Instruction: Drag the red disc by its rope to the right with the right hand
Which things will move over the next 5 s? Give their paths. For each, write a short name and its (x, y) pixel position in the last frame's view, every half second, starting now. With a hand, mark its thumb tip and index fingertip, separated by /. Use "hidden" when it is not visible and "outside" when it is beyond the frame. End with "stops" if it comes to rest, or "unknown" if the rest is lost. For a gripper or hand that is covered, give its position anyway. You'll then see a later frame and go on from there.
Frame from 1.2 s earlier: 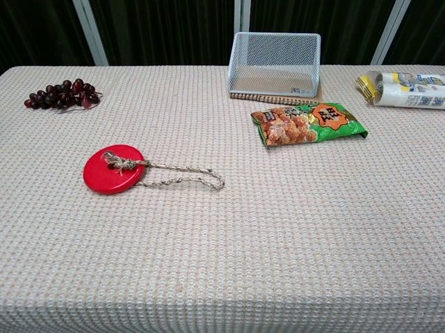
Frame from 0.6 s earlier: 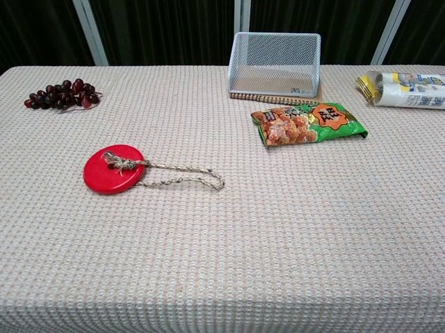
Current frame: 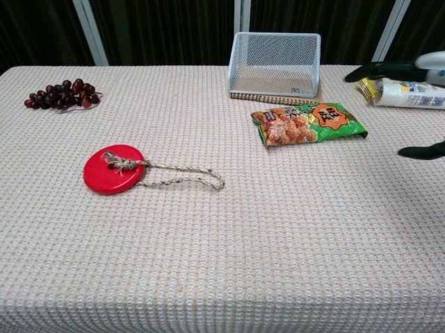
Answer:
red disc: (115, 169) (115, 169) (115, 169) (115, 169) (115, 169) (115, 169) (116, 170) (137, 172) (186, 173) (319, 167) (410, 167)
braided rope loop: (164, 172) (164, 172) (164, 172) (164, 172) (164, 174) (164, 175) (163, 175) (189, 163) (250, 139) (389, 140) (439, 155)
five-fingered robot hand: (398, 153)/(345, 80) (248, 198)/(191, 145) (220, 213)/(169, 166) (213, 215)/(167, 174) (209, 207)/(169, 172) (209, 199)/(172, 169) (214, 183)/(191, 169) (248, 140)/(243, 150) (321, 80)/(314, 87) outside outside

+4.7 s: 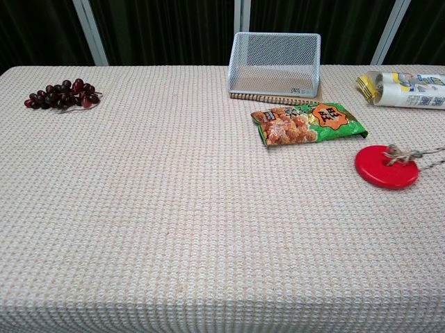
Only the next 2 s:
red disc: (387, 166) (426, 168) stops
braided rope loop: (438, 154) (439, 155) (427, 135) (414, 141) (396, 151)
five-fingered robot hand: outside outside outside (444, 140)/(429, 115) (444, 132)/(439, 90)

